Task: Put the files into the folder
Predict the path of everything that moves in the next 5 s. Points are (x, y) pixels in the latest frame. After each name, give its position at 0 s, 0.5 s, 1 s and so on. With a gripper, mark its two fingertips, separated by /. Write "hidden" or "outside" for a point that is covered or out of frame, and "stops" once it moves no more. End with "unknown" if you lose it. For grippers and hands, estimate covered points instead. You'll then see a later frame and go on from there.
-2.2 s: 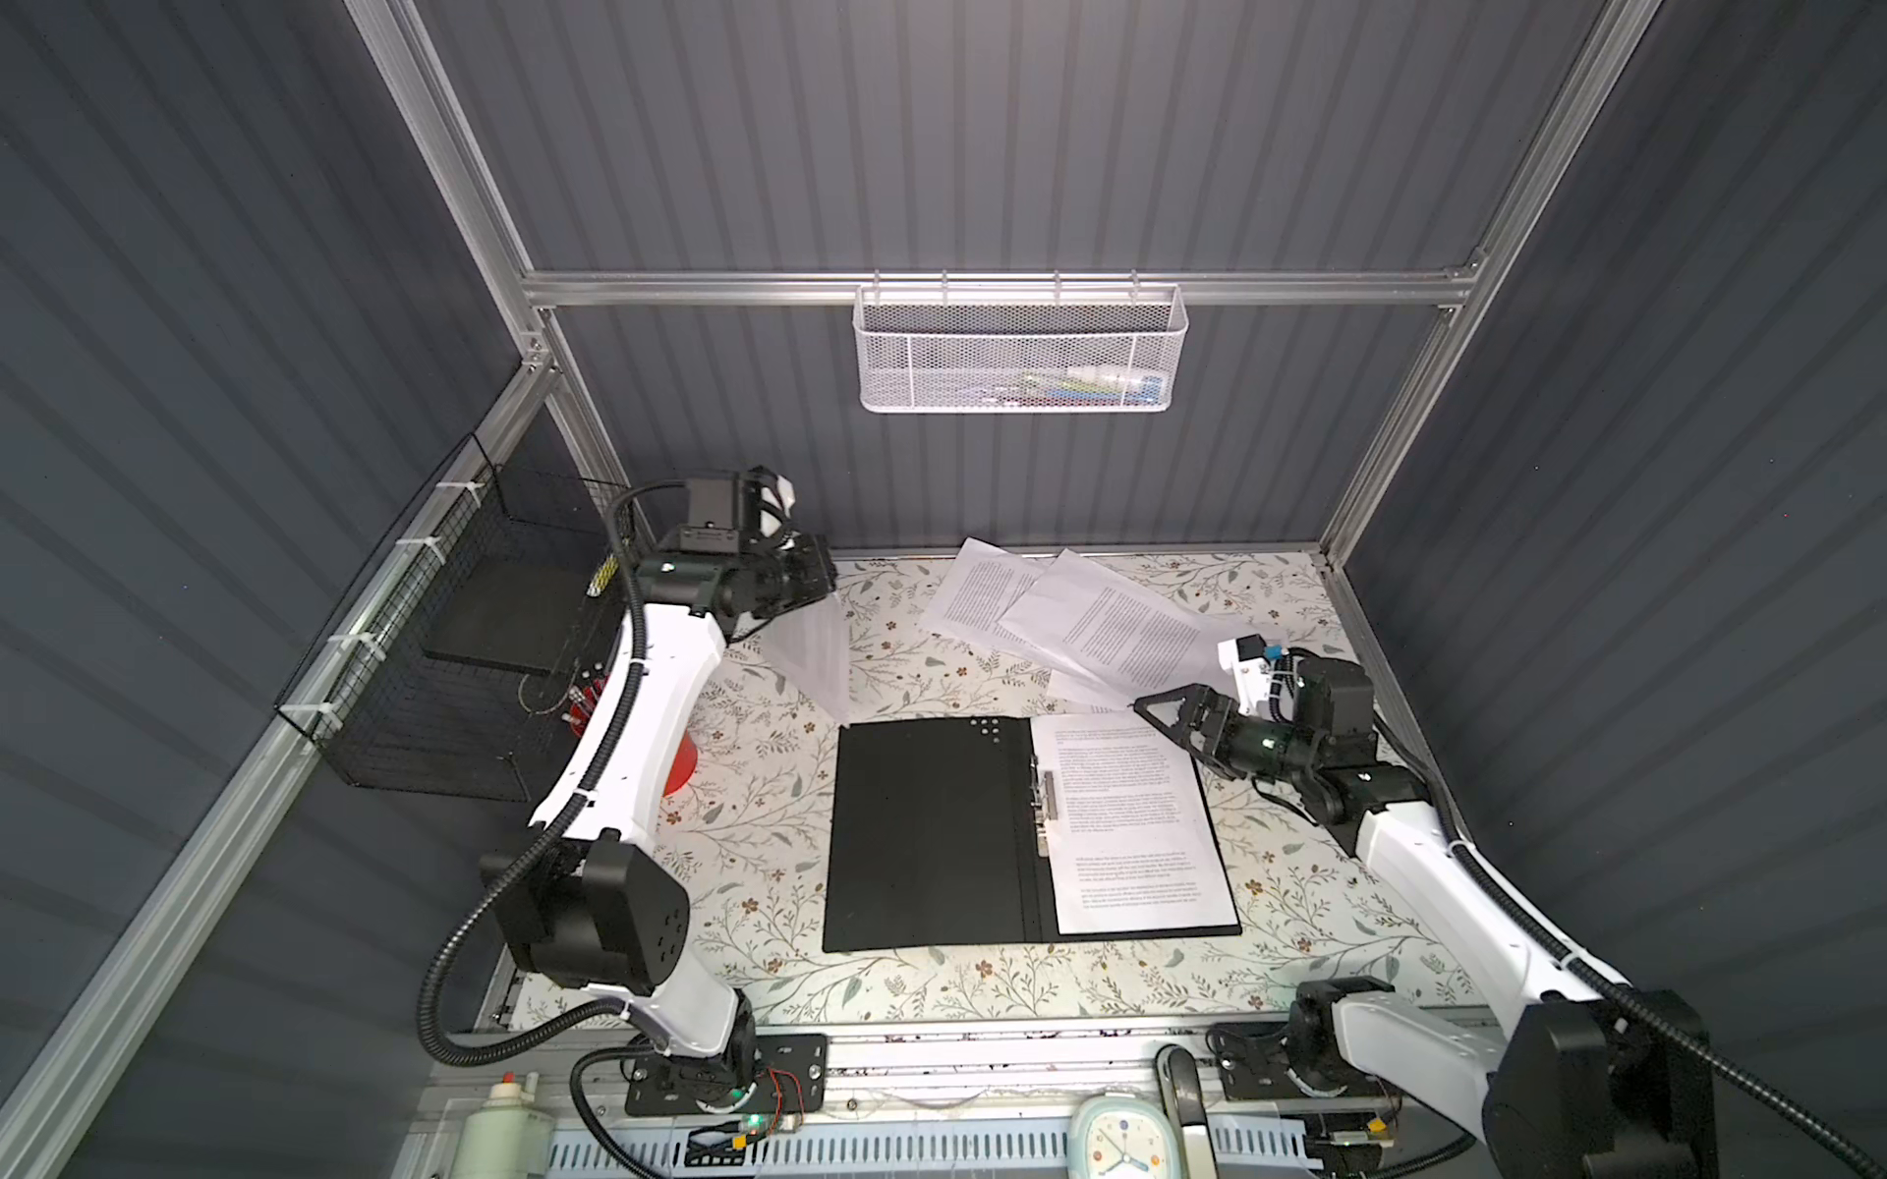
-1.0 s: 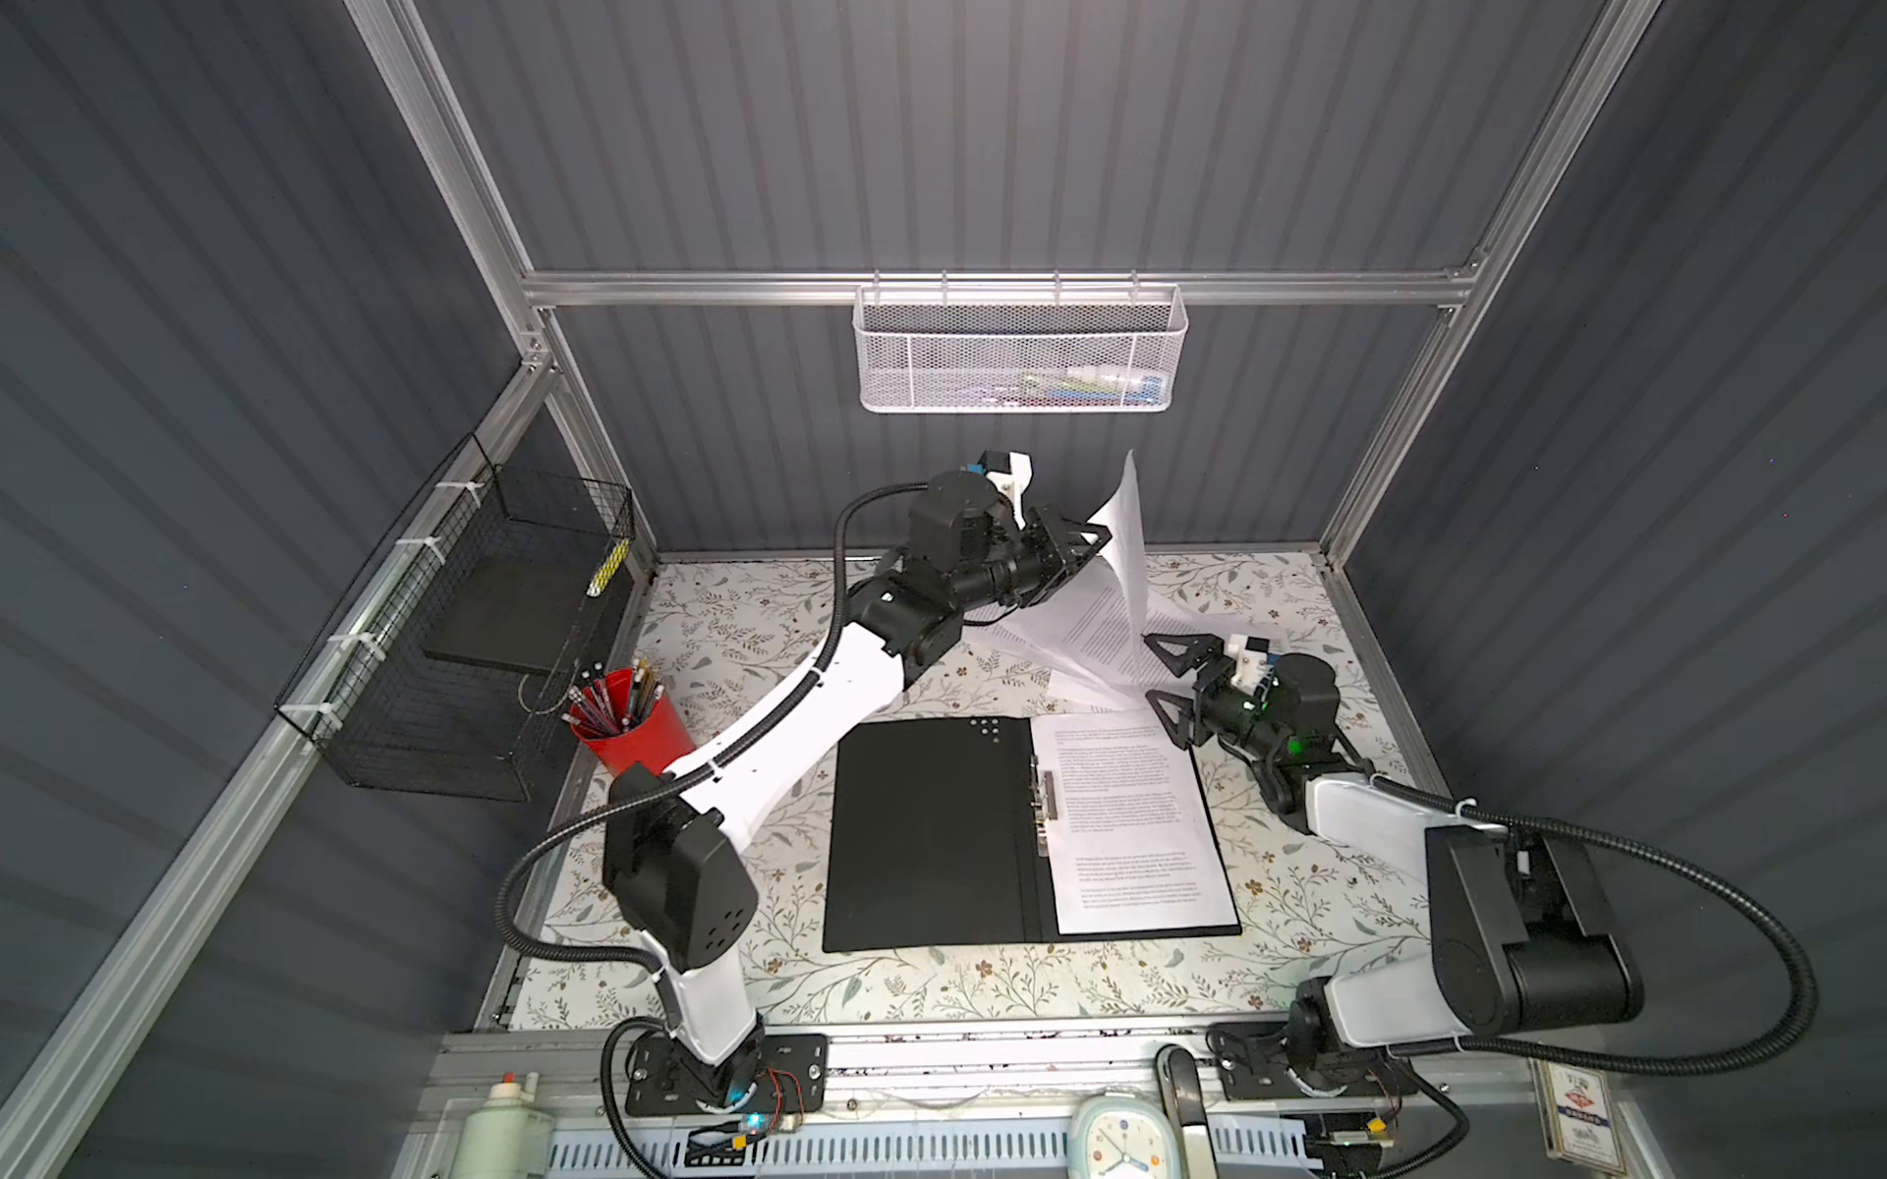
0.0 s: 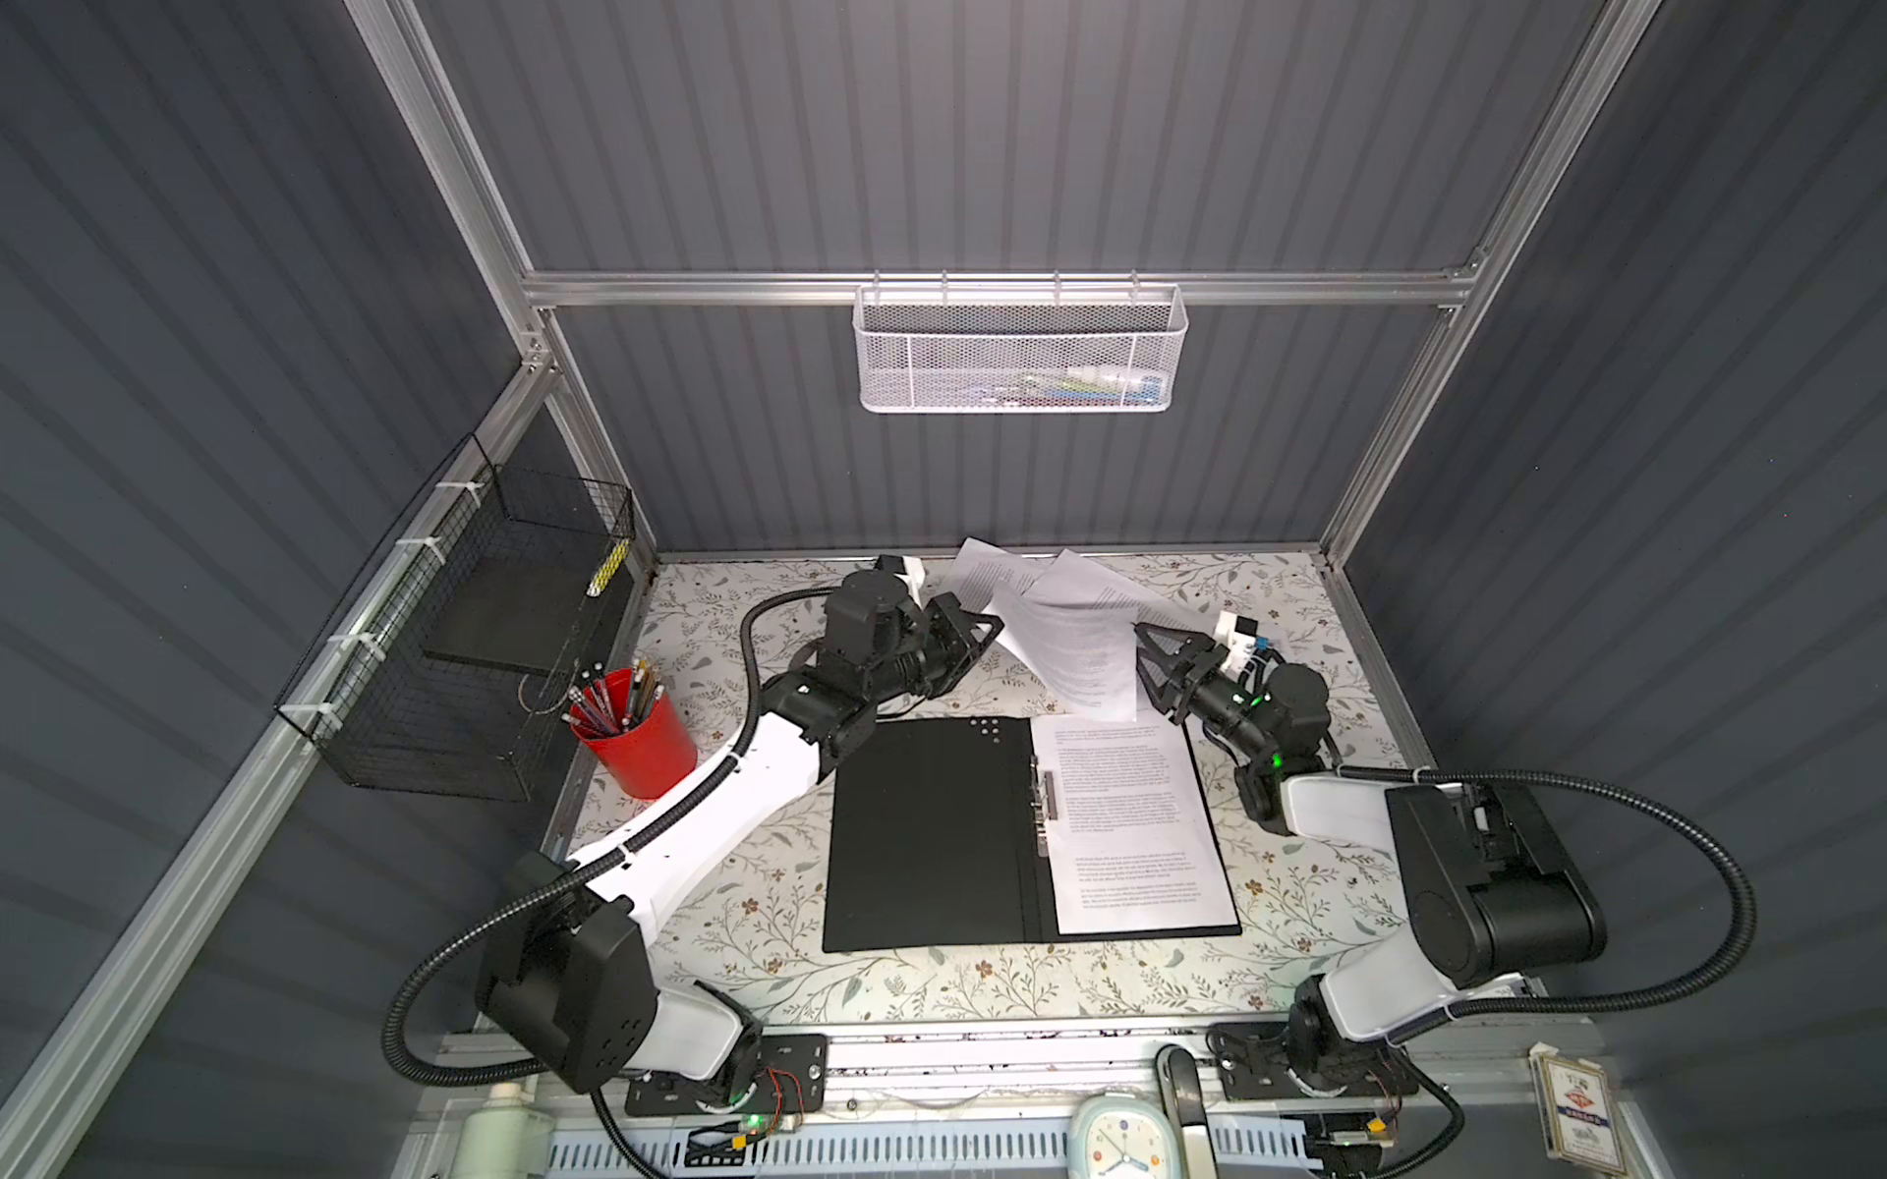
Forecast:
printed paper sheet: (1073, 640) (1084, 634) (1094, 631) (1090, 628) (1083, 622) (1084, 622) (1082, 614) (1079, 627) (1073, 651) (1072, 676) (1104, 713)
robot's left gripper: (999, 622)/(1000, 621) (1008, 611)/(1009, 610) (1033, 597)/(1034, 597) (1059, 591)/(1060, 590) (1065, 570)/(1065, 569) (1075, 563)/(1075, 562) (1085, 553)/(1085, 552) (1063, 586)/(1064, 586) (1029, 621)/(1030, 621) (975, 665)/(990, 661) (933, 741)/(967, 739)
robot's right gripper: (1136, 627)/(1129, 650) (1115, 650)/(1110, 673) (1109, 659)/(1102, 680) (1107, 656)/(1100, 677) (1107, 649)/(1098, 674) (1115, 653)/(1100, 693) (1117, 643)/(1101, 686) (1115, 641)/(1102, 673) (1111, 659)/(1107, 669) (1116, 665)/(1116, 666) (1130, 682)/(1131, 683)

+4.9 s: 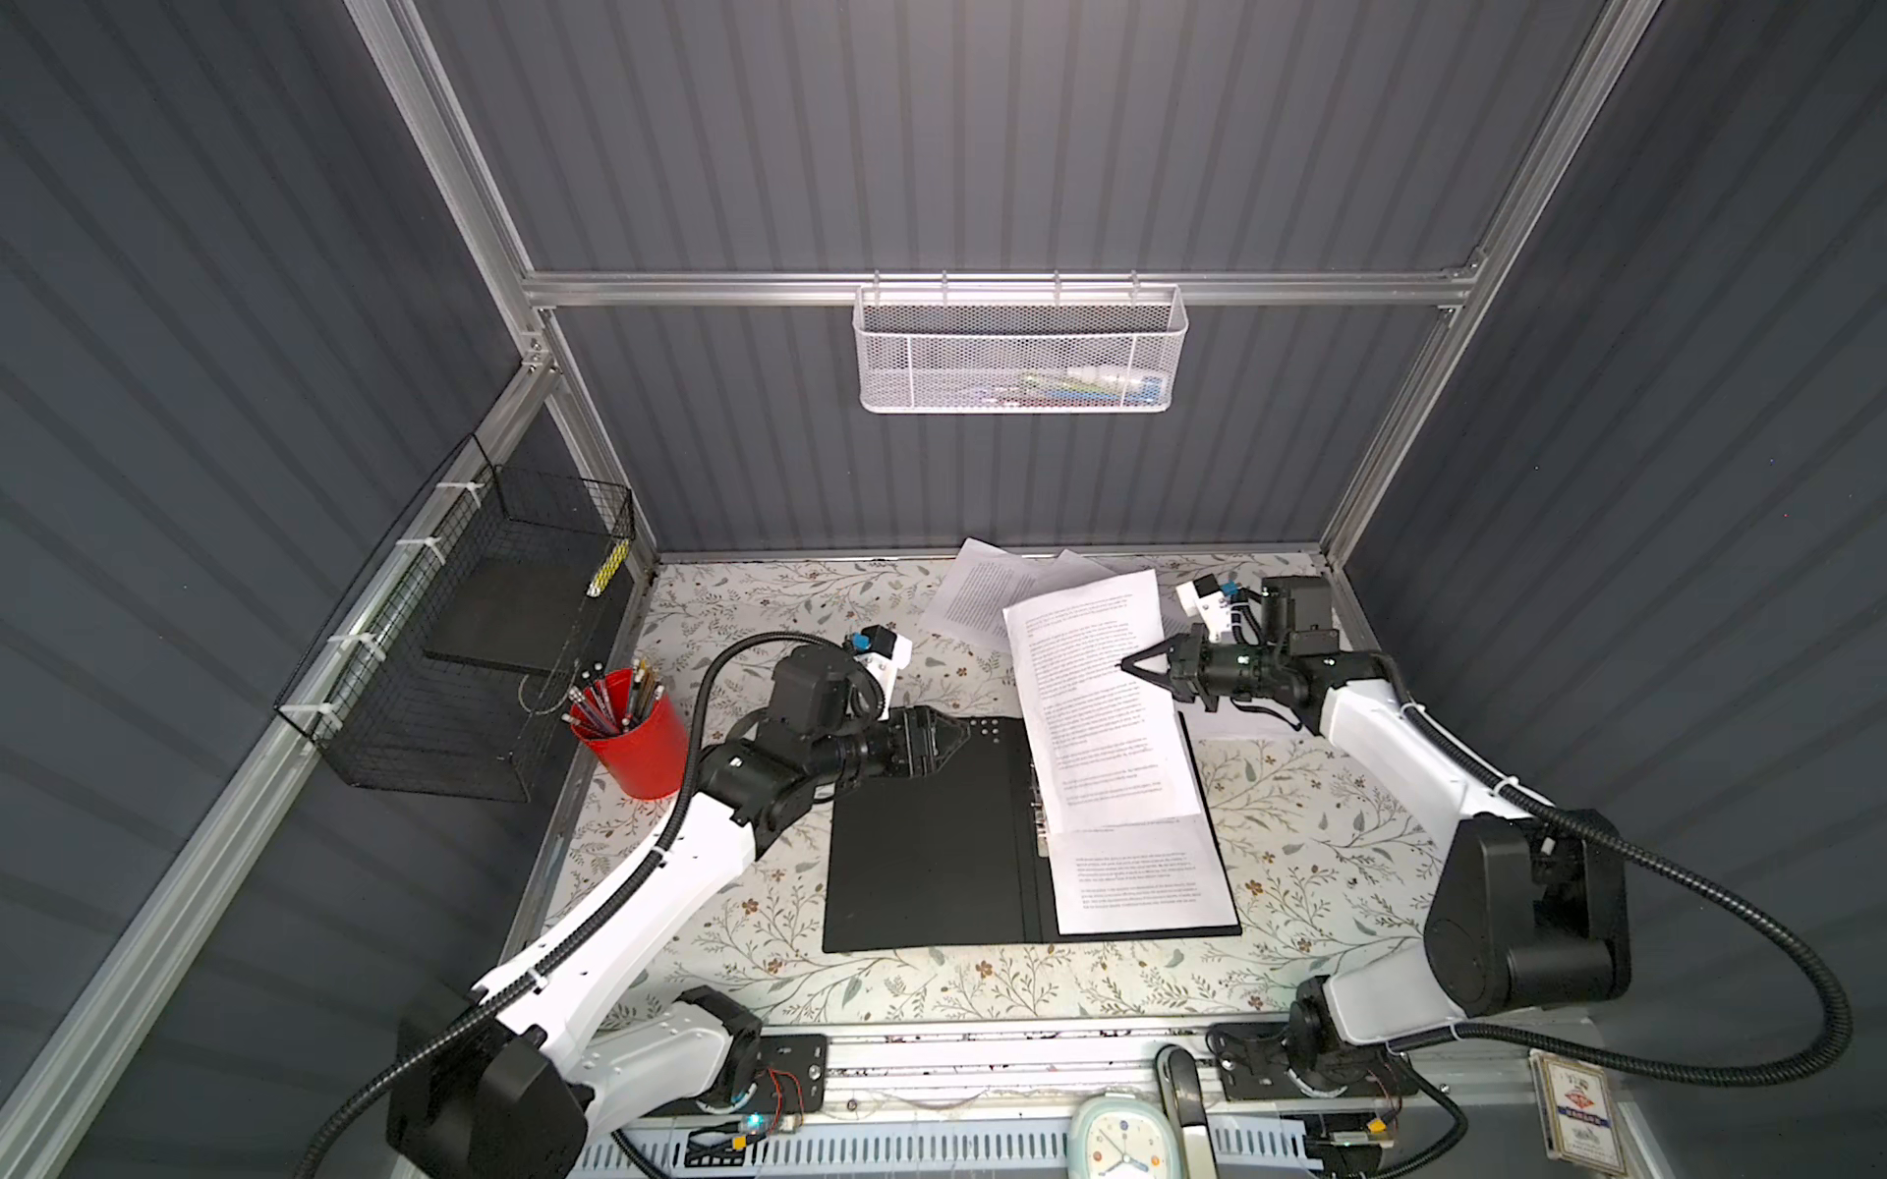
printed paper sheet: (1100, 699) (1135, 808) (1147, 808) (1147, 816) (1138, 811) (1134, 816) (1129, 817) (1131, 818) (1132, 819) (1132, 819) (1075, 825)
open black folder: (1029, 831) (1029, 831) (1029, 831) (1029, 831) (1029, 831) (1029, 831) (1029, 831) (1029, 831) (1029, 831) (1029, 831) (971, 835)
robot's left gripper: (935, 732)/(967, 731) (902, 776)/(962, 775) (898, 785)/(963, 785) (900, 787)/(966, 787) (903, 787)/(968, 786) (904, 785)/(969, 784) (905, 787)/(969, 786) (905, 787)/(969, 786) (905, 782)/(969, 778) (902, 785)/(965, 772) (852, 789)/(914, 764)
robot's right gripper: (1123, 666)/(1124, 667) (1162, 758)/(1164, 759) (1178, 768)/(1180, 769) (1175, 778)/(1179, 780) (1166, 775)/(1186, 784) (1181, 785)/(1186, 787) (1174, 789)/(1178, 791) (1167, 783)/(1181, 786) (1161, 777)/(1211, 788) (1163, 775)/(1217, 804) (1104, 772)/(1151, 801)

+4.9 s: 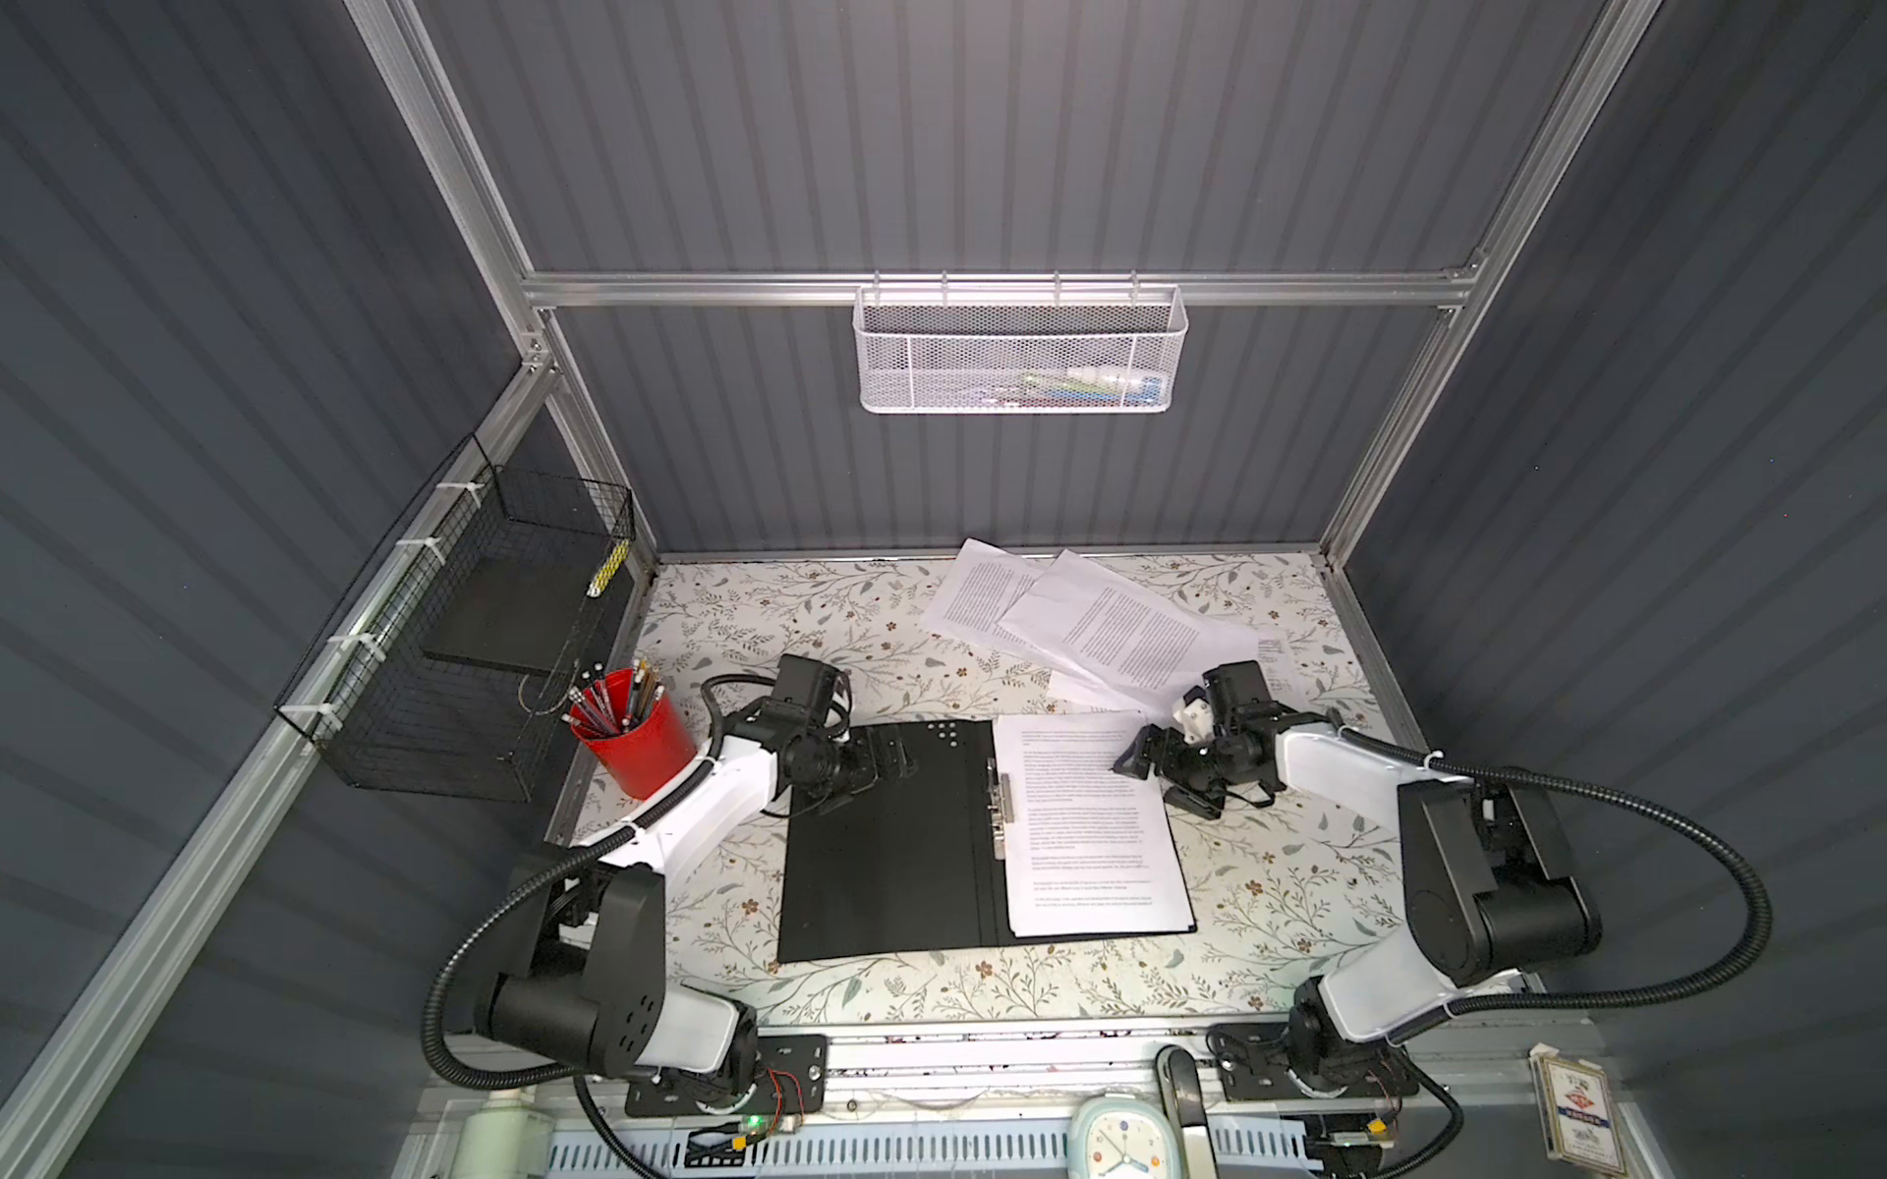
printed paper sheet: (1088, 822) (1054, 828) stops
open black folder: (985, 834) (948, 837) stops
robot's left gripper: (856, 793)/(917, 767) (861, 765)/(922, 741) (872, 755)/(931, 731) stops
robot's right gripper: (1116, 768)/(1163, 798) (1130, 718)/(1178, 738) (1159, 711)/(1213, 706) (1140, 710)/(1187, 695) (1148, 707)/(1183, 692) (1164, 693)/(1181, 685) (1164, 692)/(1204, 690) (1177, 688)/(1196, 719) (1171, 673)/(1178, 701) (1178, 667)/(1182, 689) (1185, 665)/(1186, 671)

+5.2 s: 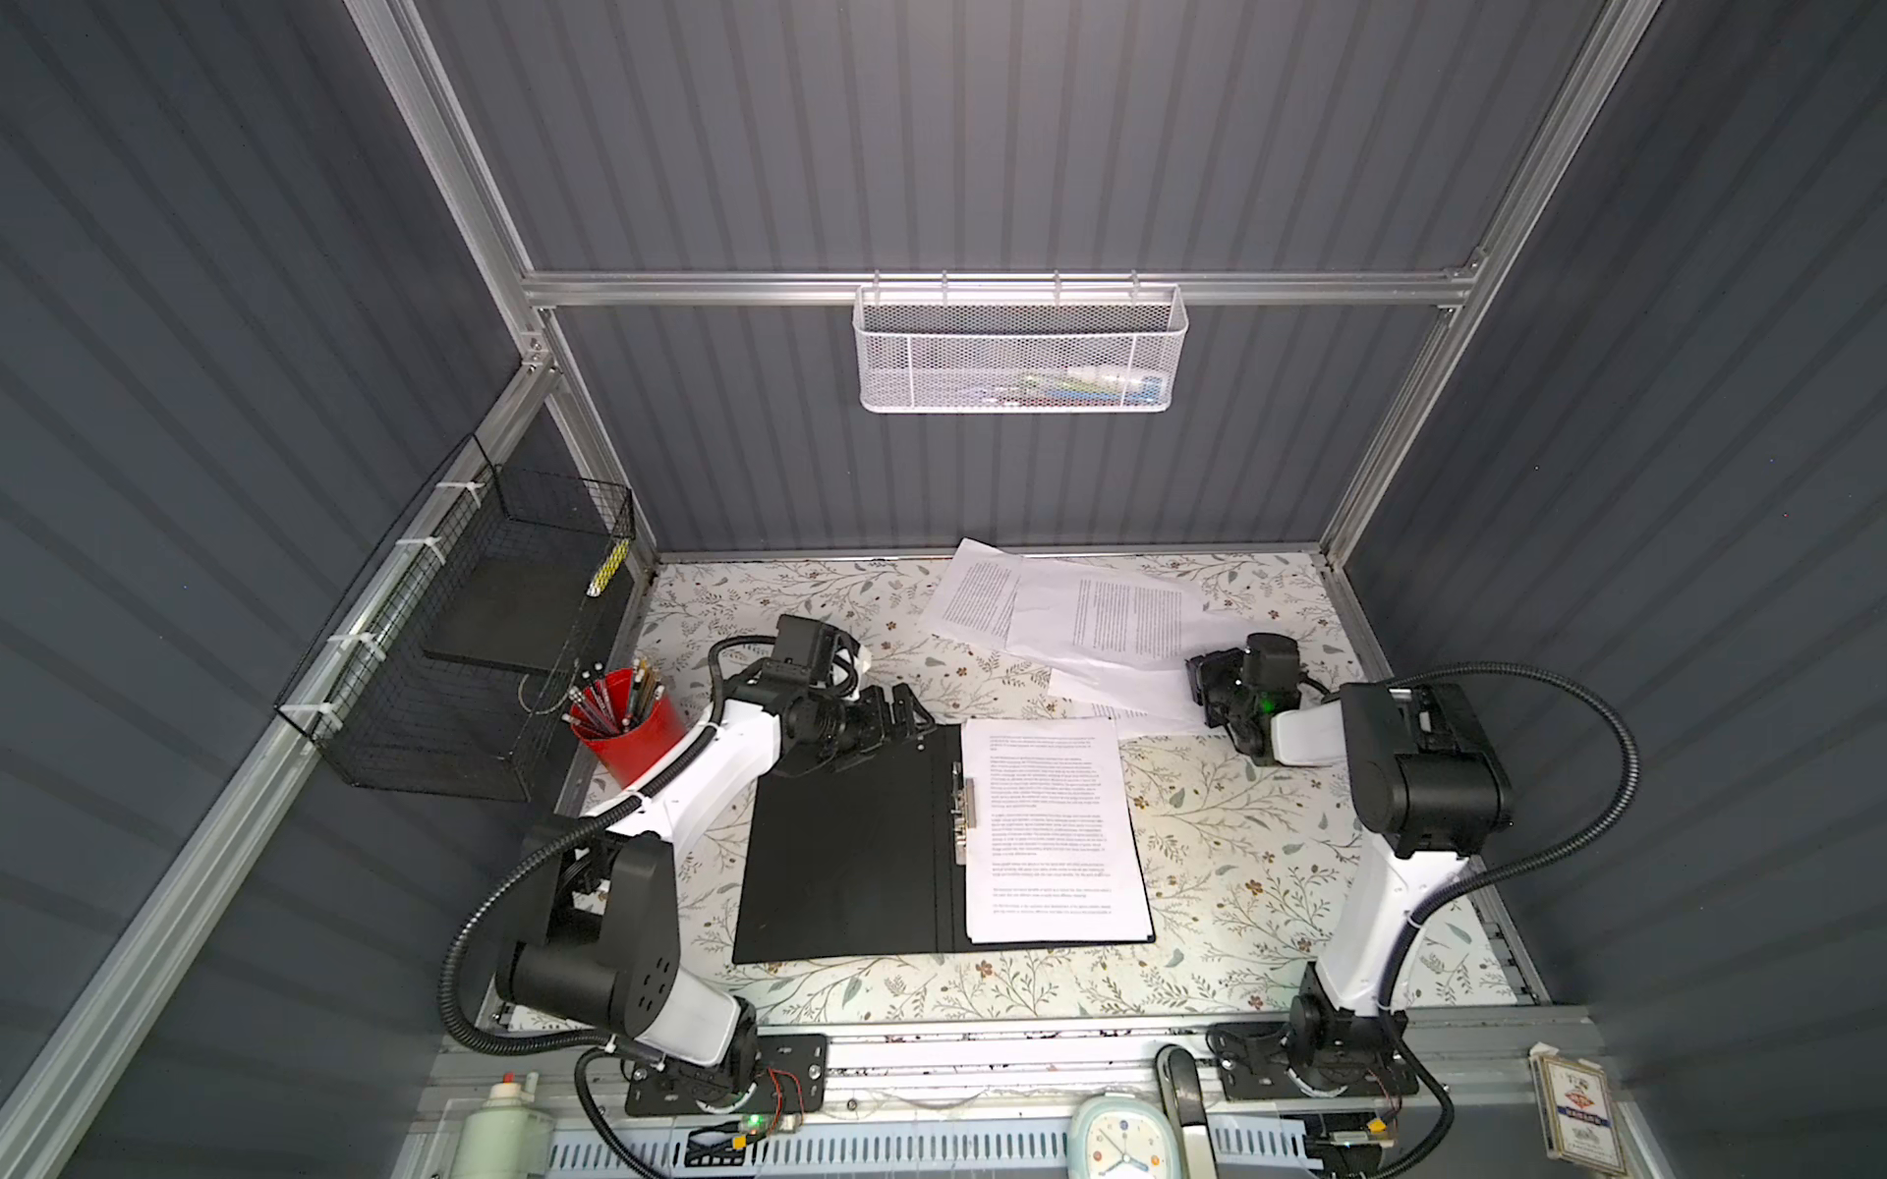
printed paper sheet: (1123, 622) (1171, 646) (1079, 678) (1056, 772) (1064, 796) (1073, 819) (1072, 827) (1064, 825) stops
robot's left gripper: (874, 749)/(931, 724) (858, 738)/(919, 717) (844, 716)/(908, 697) (836, 711)/(902, 693) (835, 713)/(902, 695) (835, 716)/(902, 700) (835, 729)/(901, 712) stops
robot's right gripper: (1189, 663)/(1189, 664) (1189, 557)/(1190, 559) (1093, 594)/(1094, 595) (1110, 686)/(1111, 687) (1119, 744)/(1120, 744) (1129, 730)/(1130, 730) (1114, 727)/(1116, 727) (1108, 727)/(1110, 727) stops

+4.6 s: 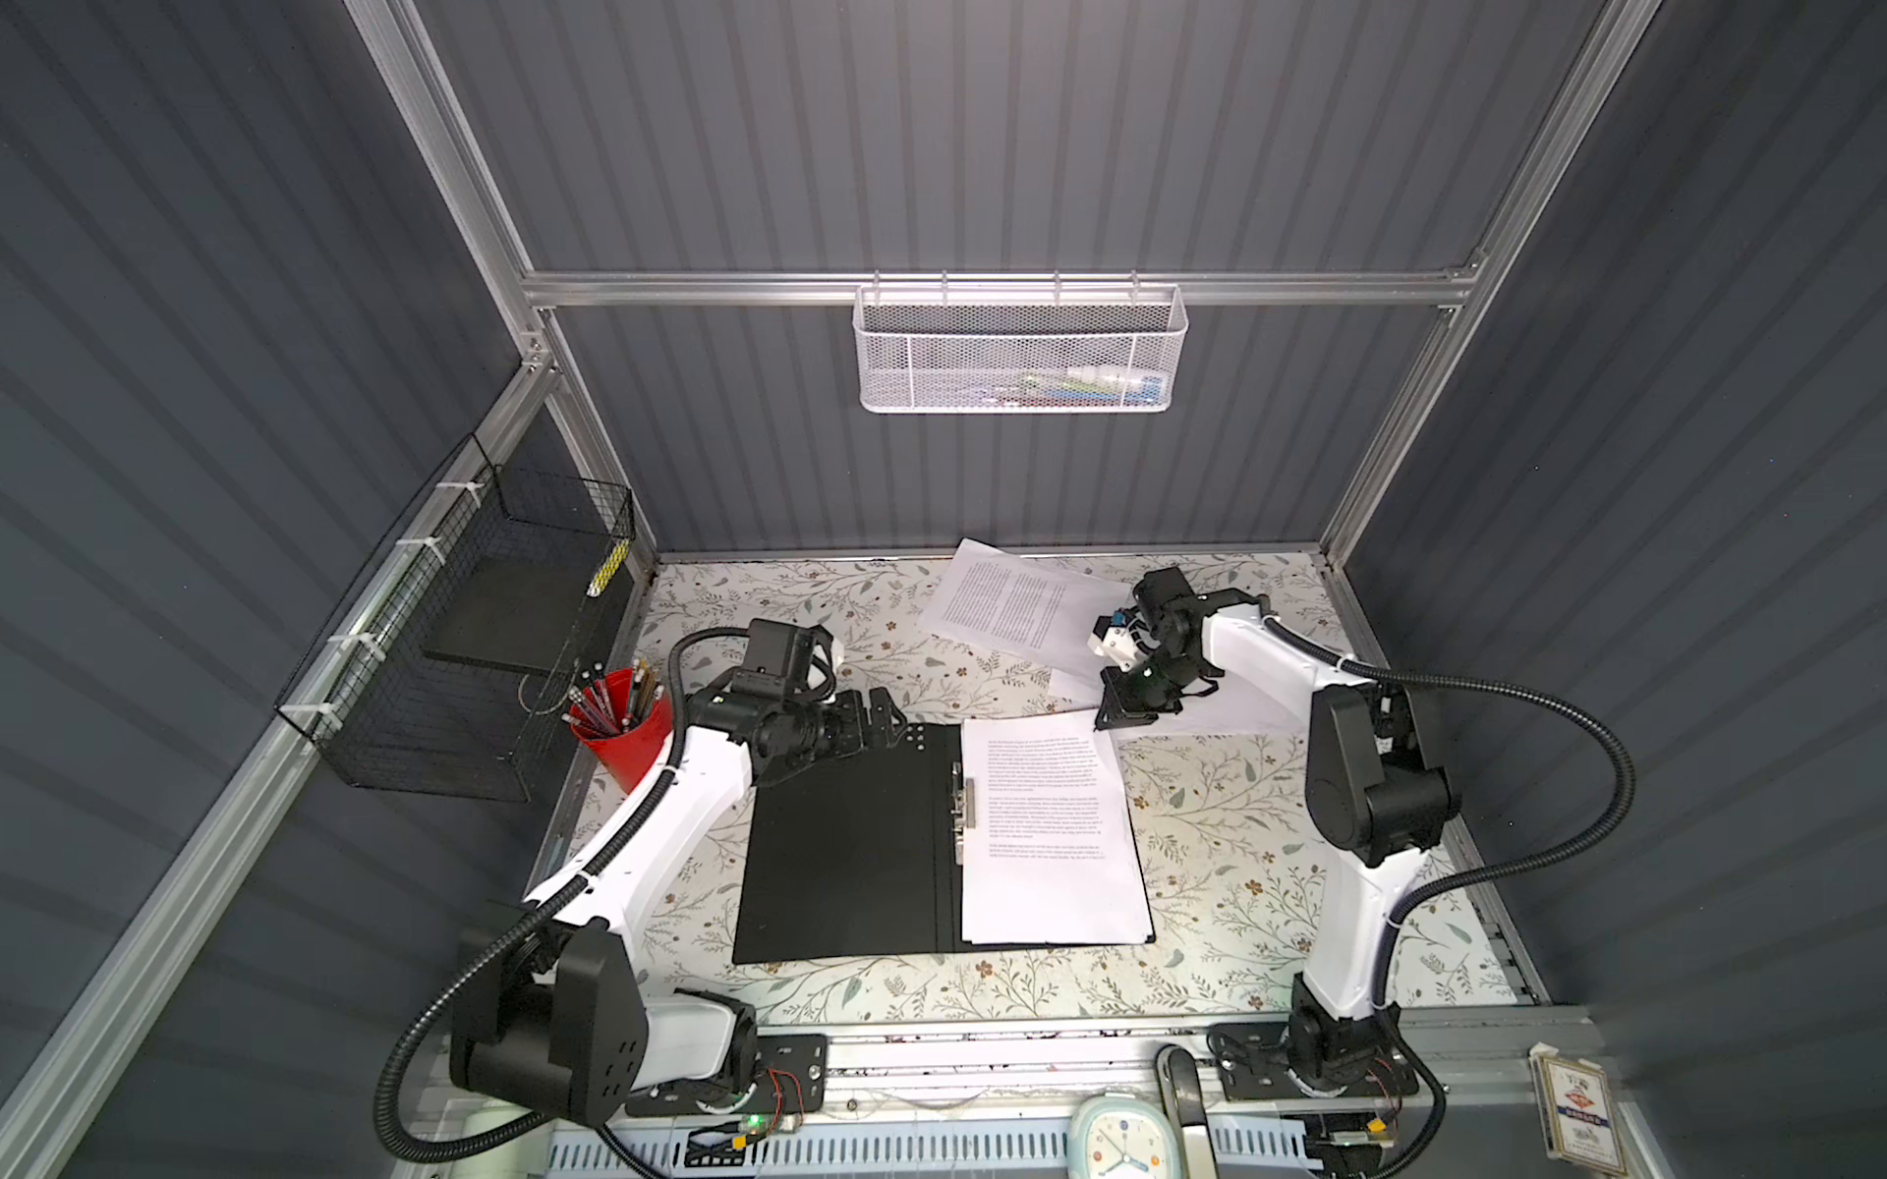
printed paper sheet: (1026, 607) (1026, 607) (1026, 607) (1026, 607) (1026, 607) (1026, 607) (1027, 607) (1032, 607) (1044, 607) (1058, 620) (1059, 628)
robot's left gripper: (838, 741)/(903, 723) (838, 741)/(903, 724) (838, 741)/(903, 724) (839, 741)/(904, 723) (832, 722)/(898, 703) (856, 719)/(915, 696) (911, 644)/(962, 619) (940, 621)/(984, 598) (961, 636)/(1006, 617) (1028, 693)/(1079, 682) (1022, 656)/(1071, 640)
robot's right gripper: (1097, 726)/(1099, 726) (1095, 726)/(1096, 726) (1090, 722)/(1095, 722) (1089, 715)/(1112, 716) (1129, 680)/(1192, 688) (1168, 662)/(1223, 695) (1124, 653)/(1165, 693) (1110, 652)/(1147, 692) (1112, 656)/(1150, 696) (1124, 660)/(1159, 705) (1122, 621)/(1154, 664)

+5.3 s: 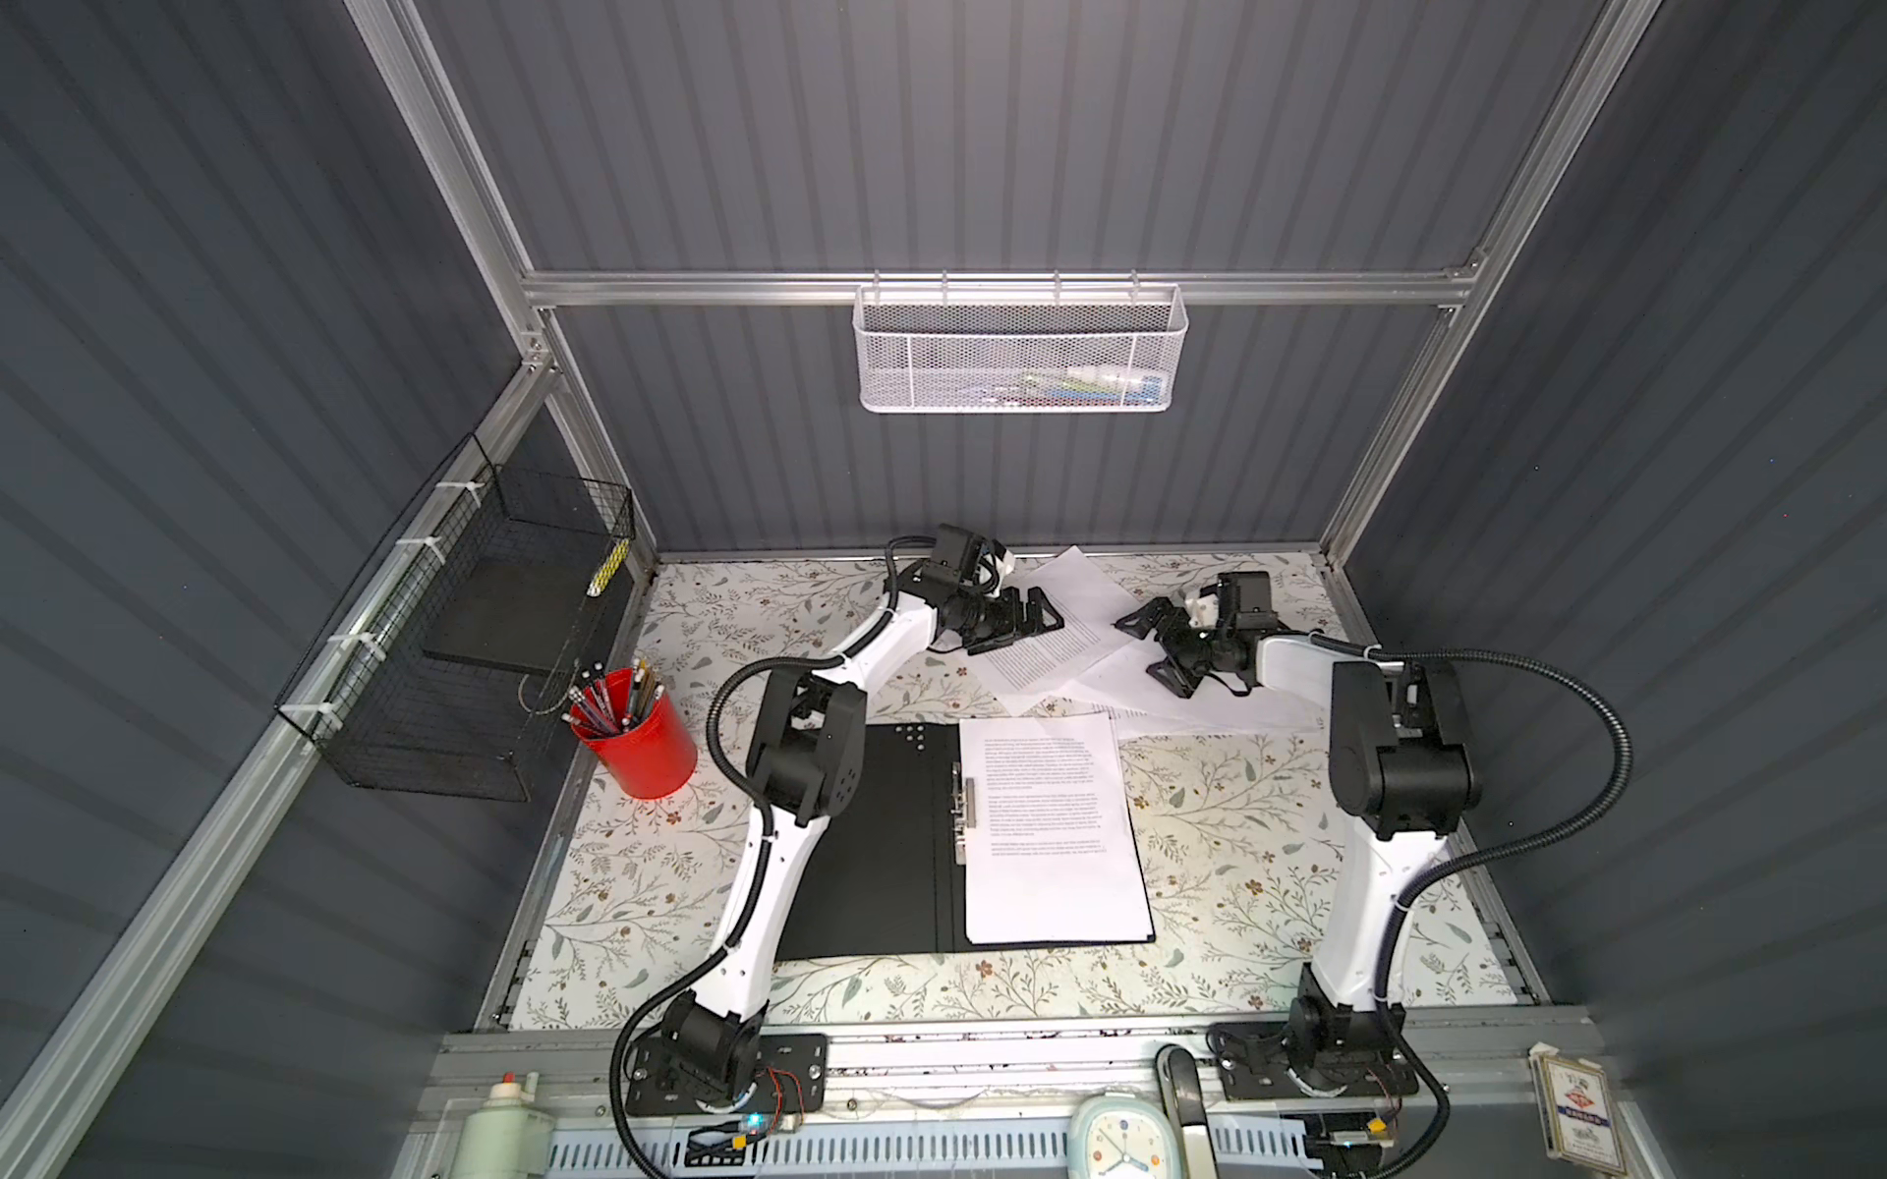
printed paper sheet: (1056, 631) (1058, 631) (1058, 628) (1058, 628) (1060, 629) (1052, 637) (1044, 645) (1038, 698) (1055, 783) (1058, 818) (1054, 821)
blank white paper sheet: (1194, 681) (1194, 681) (1185, 672) (1179, 672) (1179, 672) (1179, 671) (1179, 670) (1173, 664) (1159, 651) stops
robot's left gripper: (1016, 638)/(1064, 623) (1013, 662)/(1061, 647) (1015, 665)/(1062, 652) (1016, 666)/(1063, 652) (1015, 665)/(1061, 649) (982, 593)/(1029, 573) (920, 605)/(979, 606) (860, 670)/(929, 676) (861, 688)/(931, 700) (863, 689)/(933, 702) (873, 714)/(941, 726)
robot's right gripper: (1116, 624)/(1145, 667) (1103, 619)/(1128, 663) (1087, 614)/(1105, 652) (1076, 618)/(1084, 639) (1074, 631)/(1075, 632) (1077, 589)/(1078, 590) (1065, 600)/(1066, 601) (1059, 681)/(1061, 681) (1114, 789)/(1115, 789) stops

